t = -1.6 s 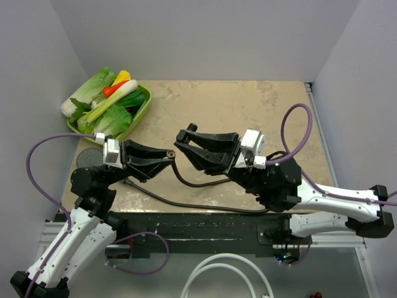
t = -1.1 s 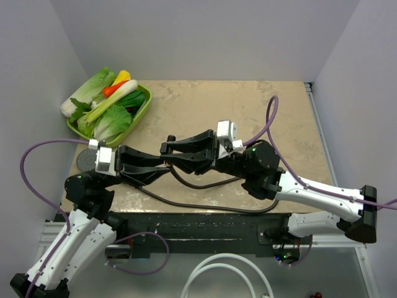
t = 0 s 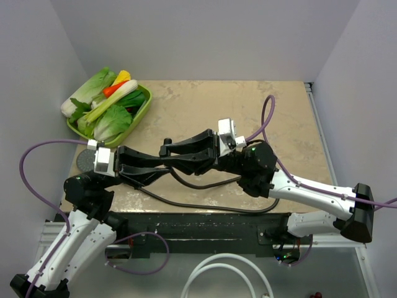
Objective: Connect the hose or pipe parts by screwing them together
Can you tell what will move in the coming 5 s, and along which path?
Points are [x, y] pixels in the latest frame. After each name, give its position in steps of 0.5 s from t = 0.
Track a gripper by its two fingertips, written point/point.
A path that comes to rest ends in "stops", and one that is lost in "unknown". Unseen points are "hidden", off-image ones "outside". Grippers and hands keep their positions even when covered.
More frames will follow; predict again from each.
black elbow fitting: [166, 149] [166, 149] [167, 148] [170, 147] [173, 147] [175, 148] [175, 149] stops
robot's right gripper: [161, 156]/[161, 148] [162, 157]/[163, 149] [161, 155]/[162, 147] [164, 151]/[166, 145] [164, 151]/[167, 145] [166, 152]/[171, 147] [165, 155]/[171, 150] [164, 153]/[170, 149] [164, 153]/[171, 149] [163, 154]/[170, 150] [161, 155]/[168, 151]

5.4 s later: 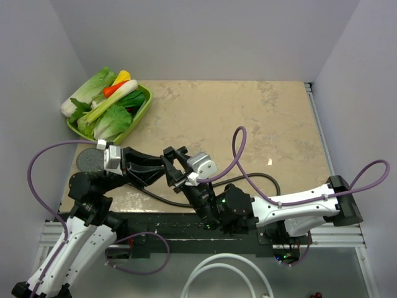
black elbow fitting: [174, 153] [172, 151] [168, 150] [160, 148] [152, 147] [157, 150] [160, 153] [163, 154] [165, 156] [169, 158] [172, 161]
robot's left gripper: [170, 159]/[171, 165] [168, 156]/[170, 162] [162, 154]/[164, 160] [155, 154]/[157, 159] [154, 154]/[156, 160] [160, 157]/[161, 163] [163, 159]/[165, 165] [166, 162]/[168, 168] [169, 163]/[170, 169] [170, 164]/[171, 171] [170, 167]/[171, 173]
robot's right gripper: [159, 158]/[169, 152] [158, 159]/[171, 151] [147, 159]/[164, 147] [135, 160]/[151, 145] [132, 163]/[148, 145] [138, 166]/[153, 148] [142, 167]/[156, 150] [146, 169]/[160, 153] [146, 169]/[160, 153] [149, 167]/[162, 151] [166, 144]/[176, 129]

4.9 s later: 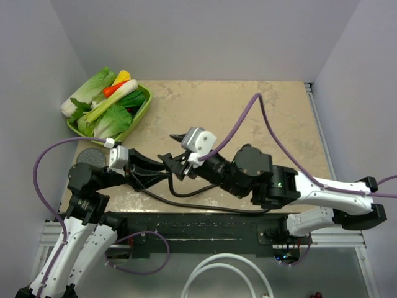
black elbow fitting: [172, 161] [172, 162] [172, 162] [171, 161] [175, 163] [180, 180] [174, 198] [167, 204] [167, 204] [166, 204] [165, 198]
dark flexible shower hose: [209, 193] [209, 193] [209, 193] [209, 193] [209, 193] [209, 192] [208, 196] [208, 200] stops
robot's left gripper: [170, 167]/[171, 173] [170, 168]/[170, 174] [169, 168]/[170, 174] [169, 167]/[170, 174] [169, 165]/[170, 171] [169, 162]/[170, 168] [166, 166]/[167, 173] [166, 183]/[166, 190] stops
robot's right gripper: [159, 153]/[170, 134] [182, 116]/[182, 116] [178, 136]/[178, 136] [177, 145]/[177, 145] [180, 149]/[180, 149] [182, 155]/[182, 155] [192, 149]/[199, 141] [173, 167]/[178, 158] [173, 201]/[172, 188] [174, 206]/[172, 195] [165, 198]/[165, 194]

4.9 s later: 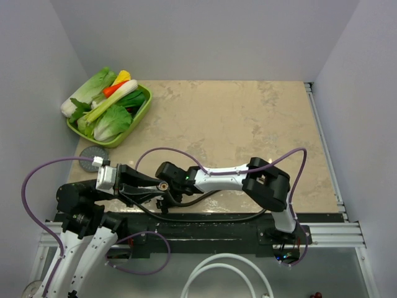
black elbow fitting: [163, 205] [170, 177] [195, 168] [199, 160] [197, 163] [196, 166] [198, 163] [204, 159] [204, 154] [200, 142] [197, 131]
robot's right gripper: [169, 204]/[166, 194] [170, 176]/[170, 174] [200, 169]/[203, 167] [198, 164]/[211, 159] [195, 169]/[200, 152] [199, 174]/[198, 157] [198, 162]/[198, 148] [200, 157]/[202, 149] [200, 151]/[201, 149] [201, 154]/[203, 150] [194, 129]/[197, 125]

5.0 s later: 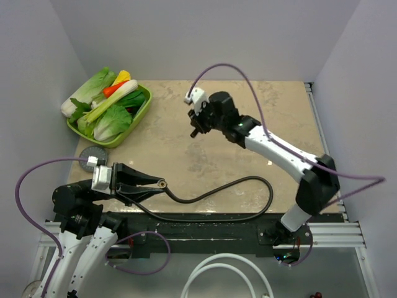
black elbow fitting: [197, 130] [189, 142] [182, 155] [174, 162] [168, 164] [167, 169] [166, 172] [165, 172] [167, 172] stops
robot's left gripper: [164, 180]/[164, 188] [165, 180]/[166, 187] [169, 173]/[169, 179] [170, 171]/[169, 178] [169, 173]/[169, 179] [170, 169]/[169, 176] [169, 171]/[169, 177] [169, 172]/[169, 178] [169, 172]/[168, 179] [169, 171]/[169, 177] [168, 168]/[168, 175]
robot's right gripper: [192, 123]/[195, 119] [185, 105]/[186, 99] [178, 143]/[176, 136] [162, 152]/[158, 149] [162, 153]/[157, 150] [160, 163]/[155, 159] [159, 165]/[154, 160] [158, 166]/[154, 161] [162, 164]/[157, 159] [161, 161]/[156, 157] [166, 168]/[162, 160]

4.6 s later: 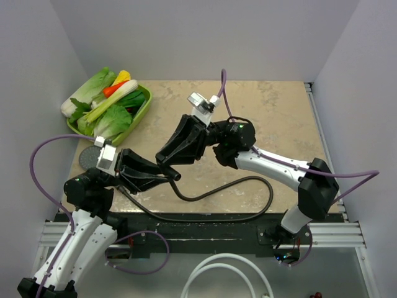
black elbow fitting: [168, 169] [169, 171] [170, 172] [169, 168] [168, 163] [165, 162] [163, 162] [162, 161] [164, 161] stops
robot's left gripper: [170, 170]/[169, 177] [168, 168]/[168, 175] [169, 169]/[168, 176] [169, 169]/[168, 176] [169, 163]/[169, 170] [169, 162]/[169, 169] [170, 162]/[170, 168] [170, 163]/[170, 170] [171, 166]/[171, 172] [171, 165]/[171, 171] [168, 157]/[168, 163]
robot's right gripper: [162, 162]/[157, 157] [166, 168]/[161, 161] [165, 169]/[161, 161] [164, 166]/[161, 159] [164, 157]/[162, 150] [161, 155]/[161, 148] [159, 154]/[161, 147] [157, 155]/[161, 149] [158, 156]/[164, 150] [161, 157]/[169, 150] [159, 169]/[172, 156]

